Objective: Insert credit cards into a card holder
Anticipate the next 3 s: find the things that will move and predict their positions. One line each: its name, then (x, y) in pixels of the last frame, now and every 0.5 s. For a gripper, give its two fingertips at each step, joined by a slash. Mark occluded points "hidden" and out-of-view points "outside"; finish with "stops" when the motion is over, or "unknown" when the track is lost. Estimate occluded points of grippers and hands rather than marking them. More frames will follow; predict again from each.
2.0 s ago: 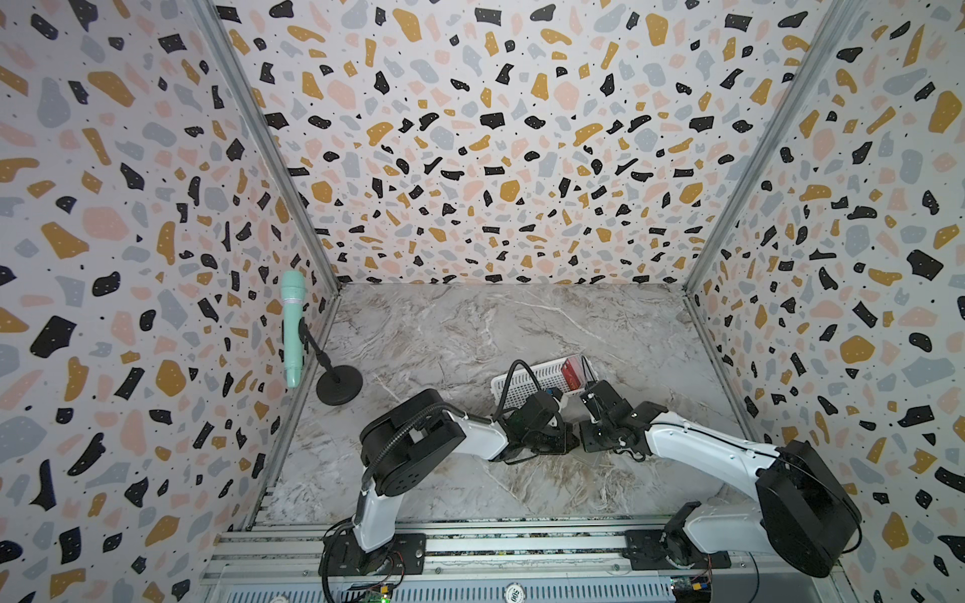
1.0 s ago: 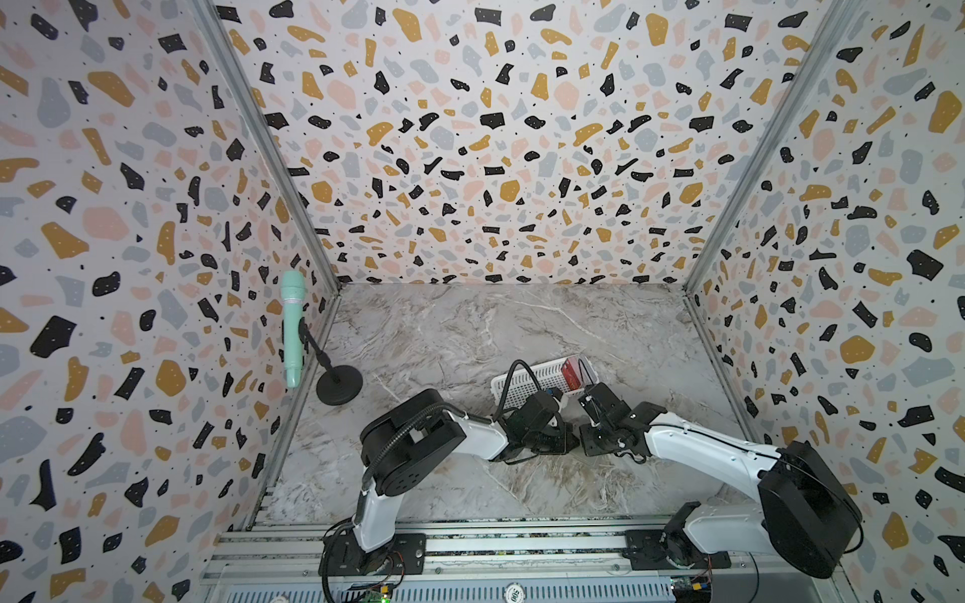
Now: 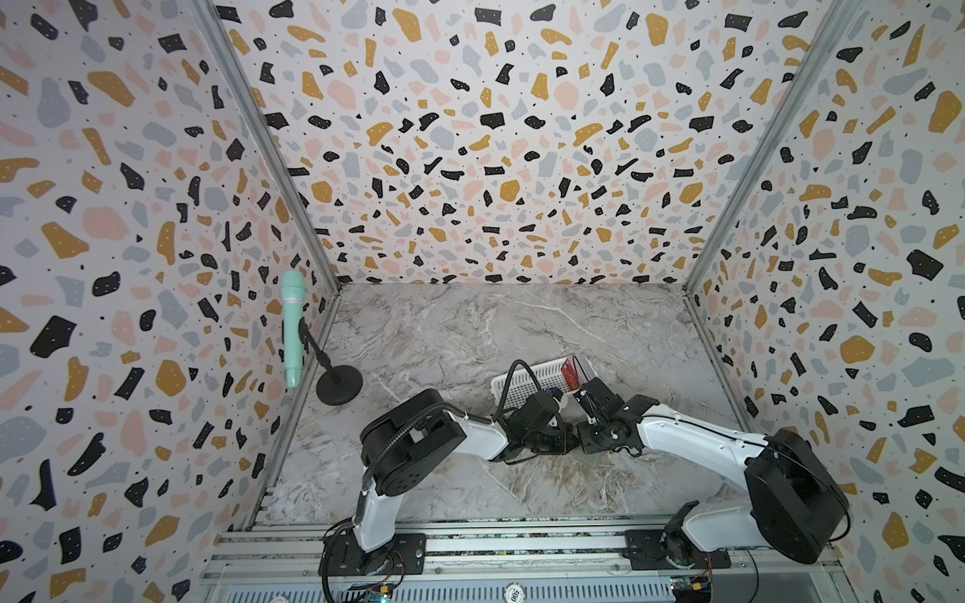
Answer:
left gripper: (577, 445)/(577, 439) (576, 445)/(576, 439) (567, 440)/(567, 433) (561, 442)/(561, 434) (536, 418)/(535, 406) (480, 387)/(477, 368) (430, 392)/(418, 378)
right gripper: (579, 442)/(577, 433) (584, 442)/(582, 433) (588, 446)/(588, 437) (588, 454)/(588, 445) (596, 424)/(597, 411) (615, 396)/(620, 375) (624, 403)/(630, 381)

